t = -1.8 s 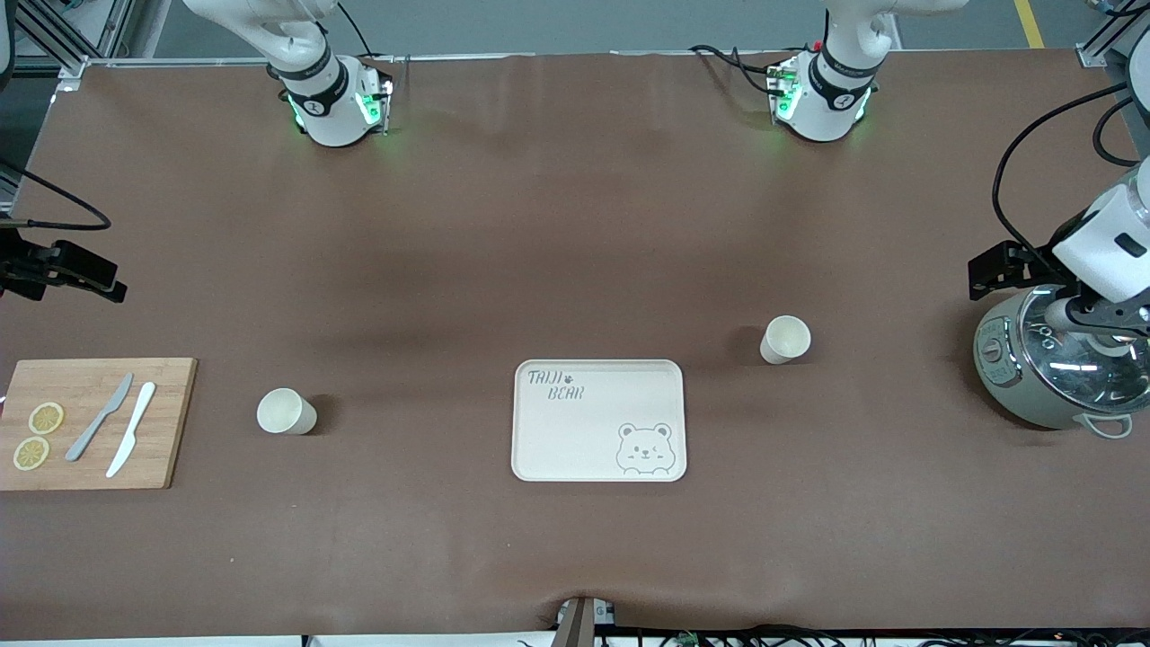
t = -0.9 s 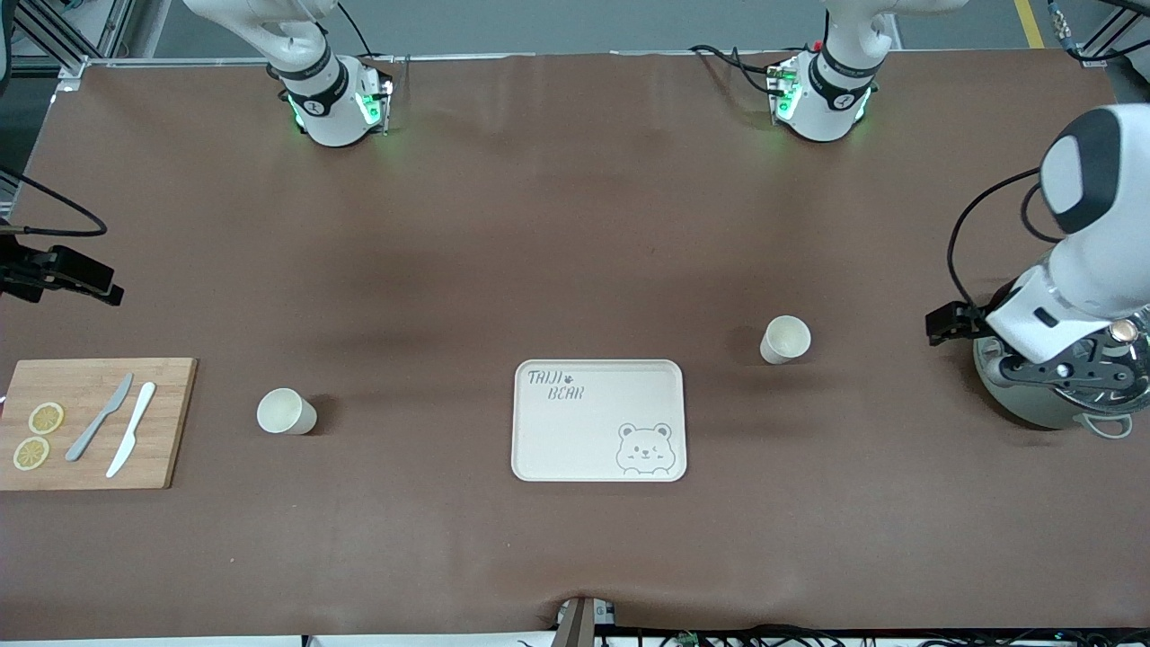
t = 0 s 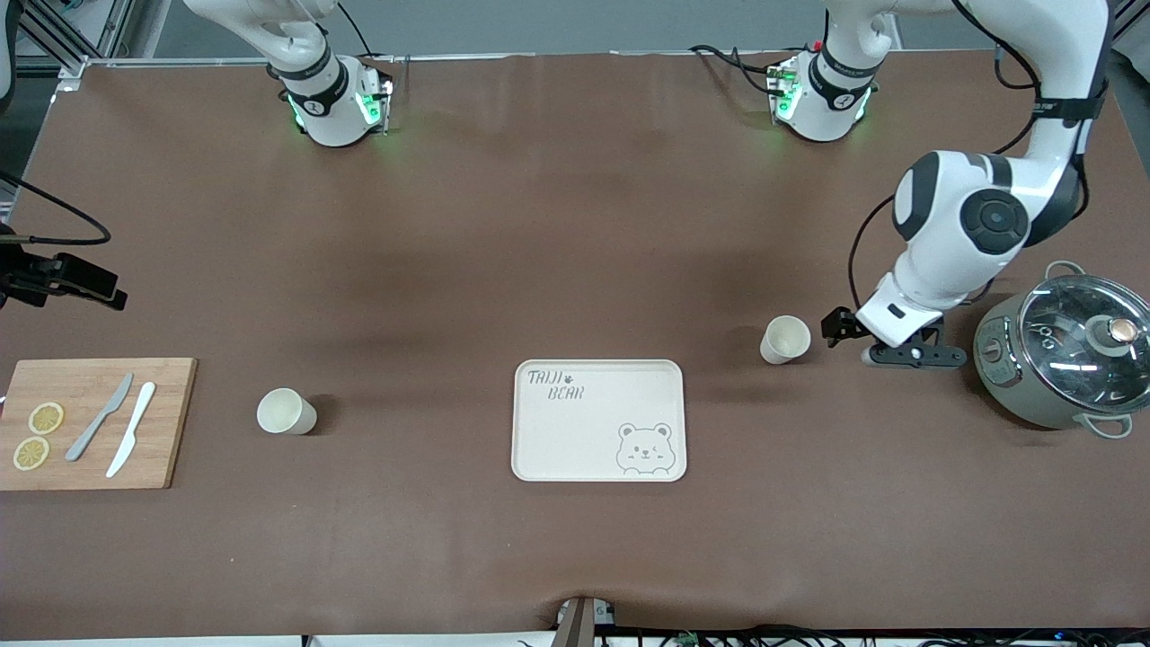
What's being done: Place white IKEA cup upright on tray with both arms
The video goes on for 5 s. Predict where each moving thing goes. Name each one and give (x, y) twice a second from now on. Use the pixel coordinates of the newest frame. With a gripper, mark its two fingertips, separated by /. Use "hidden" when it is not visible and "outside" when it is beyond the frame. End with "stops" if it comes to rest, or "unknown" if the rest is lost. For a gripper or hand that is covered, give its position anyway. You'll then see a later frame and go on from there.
white cup: (785, 340) (785, 340) (785, 340) (785, 340) (785, 340) (785, 340) (783, 339) (780, 338) (769, 346) (744, 363) (697, 380)
robot's left gripper: (831, 344)/(885, 346) (805, 346)/(856, 348) (791, 343)/(840, 345) (779, 340)/(827, 342) (777, 339)/(824, 340) (776, 339)/(820, 340) (786, 343)/(795, 342) (790, 344)/(791, 344) (789, 352)/(791, 351) (761, 364)/(763, 364) (710, 388)/(712, 387)
robot's right gripper: (49, 300)/(122, 303) (47, 303)/(118, 307) (50, 313)/(115, 317) (82, 369)/(147, 366) (120, 398)/(179, 395) (168, 417)/(222, 412) (203, 420)/(255, 413) (218, 419)/(268, 412) (228, 418)/(277, 411) (234, 417)/(283, 410) (238, 417)/(287, 410)

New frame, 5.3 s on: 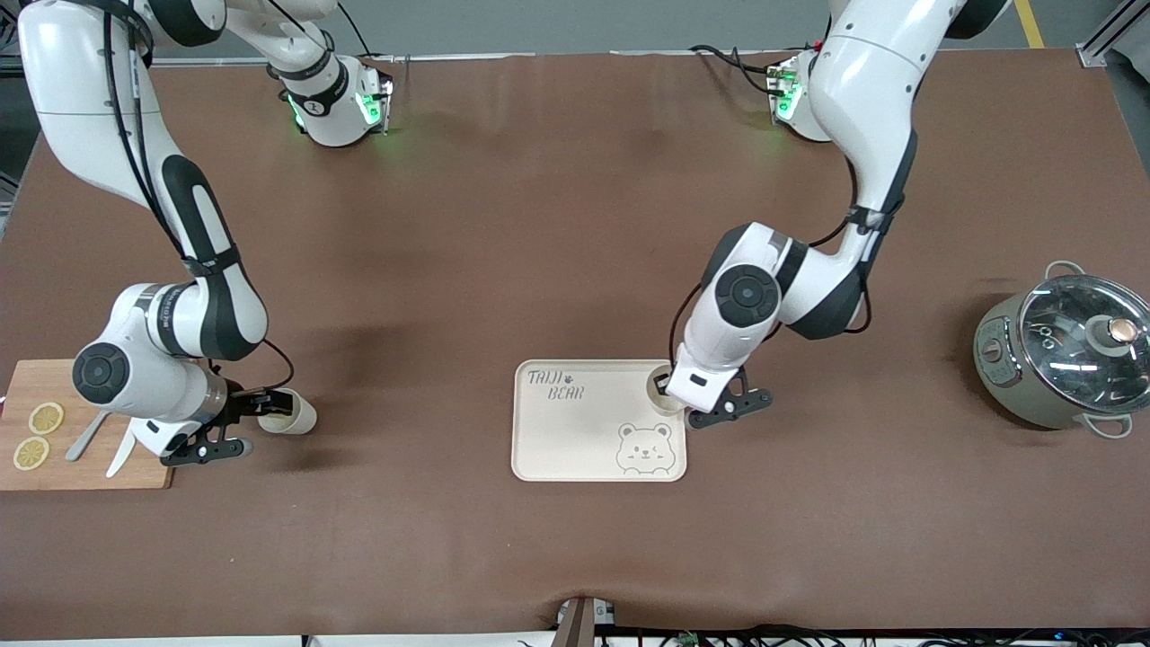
white cup: (286, 412) (286, 412) (286, 412) (330, 420) (386, 431) (461, 448) (498, 439) (522, 423) (534, 415) stops
robot's left gripper: (683, 392)/(685, 391) (668, 392)/(670, 392) (661, 387)/(662, 386) (659, 386)/(661, 386) (649, 390)/(670, 383) (636, 394)/(681, 378) (650, 395)/(696, 376) (692, 401)/(742, 383) (773, 404)/(827, 388) (885, 392)/(943, 383) (914, 377)/(977, 370)
robot's right gripper: (239, 418)/(287, 410) (255, 418)/(284, 413) (270, 416)/(272, 415) (271, 422)/(273, 422) (375, 425)/(377, 425) (448, 441)/(450, 442) (492, 434)/(494, 435) (510, 418)/(511, 419) (520, 411)/(522, 411) (526, 408)/(527, 408) (525, 405)/(531, 408)

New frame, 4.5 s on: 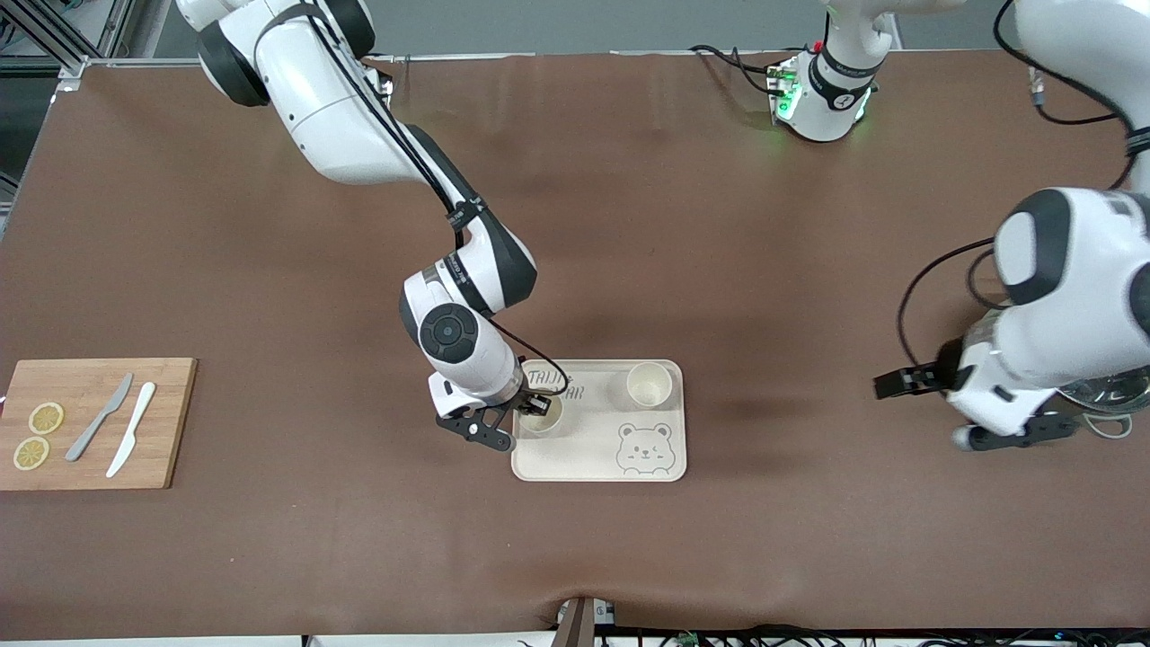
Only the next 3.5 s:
robot's left gripper: (878, 393)/(935, 383) (912, 378)/(975, 371) (943, 333)/(1015, 337) (960, 300)/(1038, 306) (946, 290)/(1024, 296) (940, 278)/(1017, 284) stops
robot's right gripper: (525, 408)/(527, 408) (525, 406)/(531, 407) (506, 401)/(543, 415) (430, 358)/(484, 375) (200, 256)/(270, 260) (30, 243)/(106, 252) (81, 284)/(151, 292) (81, 284)/(151, 291)

